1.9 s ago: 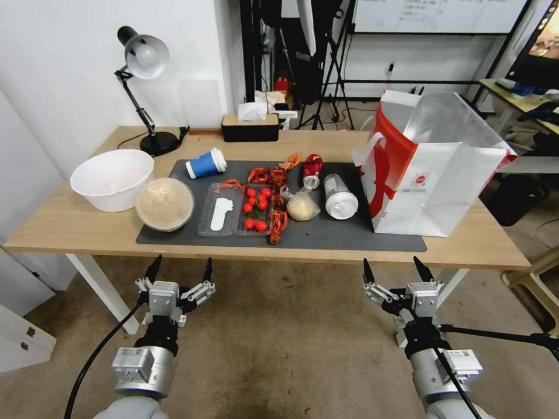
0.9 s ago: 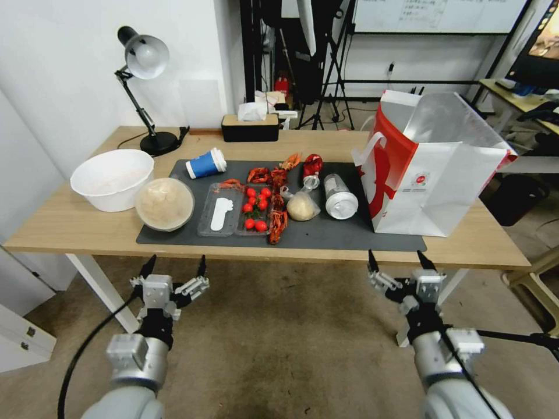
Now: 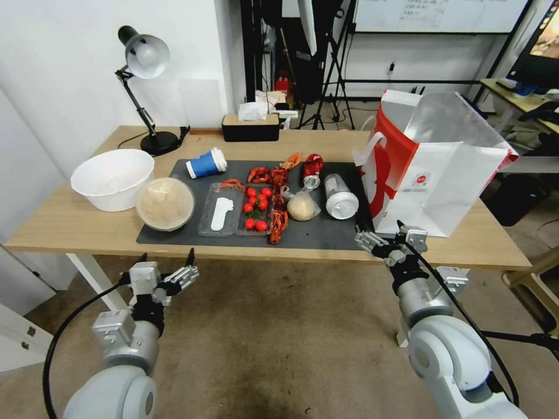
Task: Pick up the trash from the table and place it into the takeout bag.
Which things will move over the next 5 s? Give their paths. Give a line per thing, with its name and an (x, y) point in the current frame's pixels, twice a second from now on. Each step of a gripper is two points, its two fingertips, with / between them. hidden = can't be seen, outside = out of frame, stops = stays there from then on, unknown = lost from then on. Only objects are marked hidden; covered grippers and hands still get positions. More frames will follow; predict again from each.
clear plastic cup with white lid: (339, 197) (339, 197) (339, 197) (339, 197) (338, 194) (354, 176) (397, 142) (440, 108) (448, 103) hidden hidden
robot's right gripper: (399, 219)/(359, 214) (383, 208)/(347, 201) (371, 201)/(338, 193) (361, 201)/(329, 194) (354, 202)/(330, 196) (345, 182)/(322, 177) (389, 98)/(363, 91) (465, 93)/(436, 81) (469, 120)/(431, 102) (465, 86)/(427, 68) (406, 147)/(359, 157)

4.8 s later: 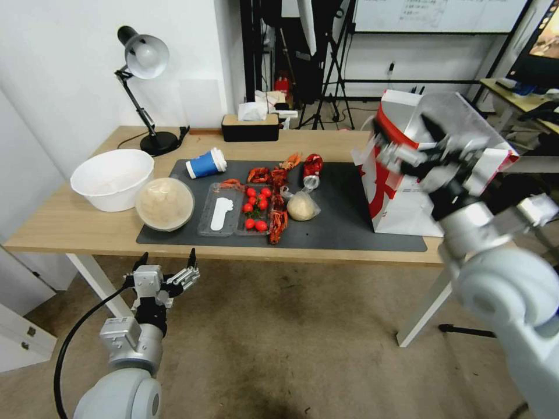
bun in clear plastic bag: (301, 205) (301, 205) (301, 205) (301, 205) (301, 205) (301, 205) (302, 205) (302, 203) (303, 202) (338, 149) (372, 96)
robot's right gripper: (422, 114)/(376, 119) (405, 202)/(359, 207) (408, 253)/(363, 254) (398, 270)/(355, 270) (381, 231)/(341, 228) (342, 201)/(307, 201) (324, 200)/(291, 199) (317, 204)/(287, 203) (308, 204)/(296, 203) (308, 204)/(305, 204) (363, 104)/(360, 103)

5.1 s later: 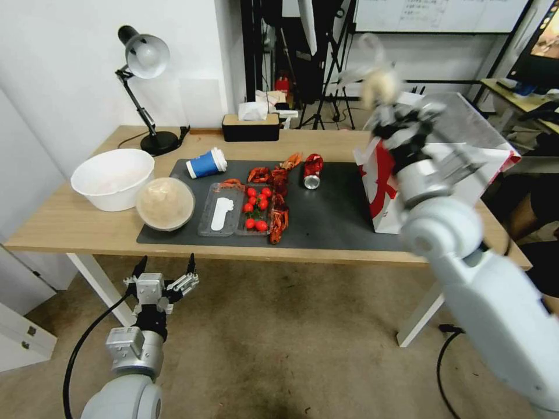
bun in clear plastic bag: (379, 86) (440, 102) (450, 109) hidden hidden hidden hidden hidden hidden hidden hidden
robot's right gripper: (377, 91)/(374, 90) (455, 102)/(452, 101) (465, 115)/(441, 107) (483, 102)/(440, 85) (466, 80)/(425, 65) (418, 122)/(372, 127) (404, 203)/(358, 210) (402, 266)/(360, 268) (402, 262)/(360, 263) (380, 222)/(341, 220) (342, 191)/(308, 187)

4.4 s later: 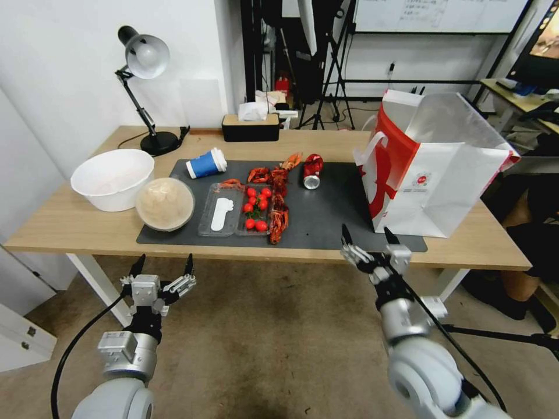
crushed red soda can: (312, 171) (312, 171) (312, 171) (312, 171) (312, 171) (314, 170) (307, 104) (400, 58) (436, 106) hidden hidden
robot's right gripper: (388, 230)/(348, 228) (349, 197)/(314, 193) (332, 177)/(299, 173) (327, 180)/(296, 176) (323, 179)/(299, 175) (320, 179)/(304, 176) (314, 121)/(295, 117) (413, 78)/(389, 73) (455, 106)/(424, 99) (461, 76)/(416, 60) (442, 85)/(396, 81)

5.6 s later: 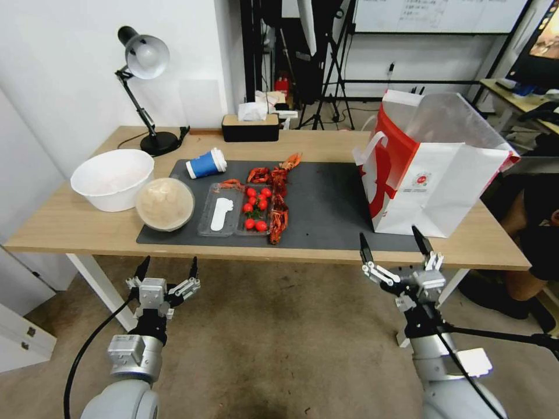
round beige food container: (165, 204) (165, 204) (165, 204) (165, 204) (165, 204) (165, 204) (164, 203) (173, 195) (224, 163) (275, 131) (334, 101)
robot's left gripper: (151, 257)/(196, 258) (150, 257)/(194, 258) (149, 243)/(193, 247) (143, 226)/(184, 241) (147, 213)/(183, 233) (151, 212)/(178, 231) (163, 217)/(173, 228) (172, 219)/(173, 219) (197, 198)/(197, 198) (261, 142)/(261, 143) (334, 110)/(334, 110)
robot's right gripper: (412, 219)/(362, 228) (410, 258)/(364, 259) (408, 256)/(362, 256) (401, 247)/(355, 249) (400, 246)/(355, 247) (397, 246)/(352, 247) (394, 246)/(350, 247) (394, 246)/(350, 247) (395, 246)/(351, 247) (401, 244)/(355, 244) (403, 235)/(358, 237)

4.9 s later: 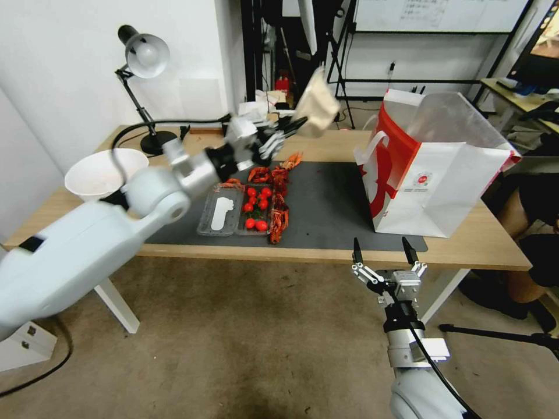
round beige food container: (315, 105) (407, 85) (452, 94) (459, 111) hidden hidden hidden hidden hidden hidden hidden
robot's left gripper: (314, 116)/(314, 117) (397, 92)/(397, 92) (438, 88)/(438, 88) (447, 103)/(458, 118) (399, 67)/(430, 96) (274, 90)/(306, 111) (199, 125)/(234, 144) (173, 153)/(210, 170) (128, 208)/(171, 215) (126, 246)/(169, 251) (131, 249)/(173, 255)

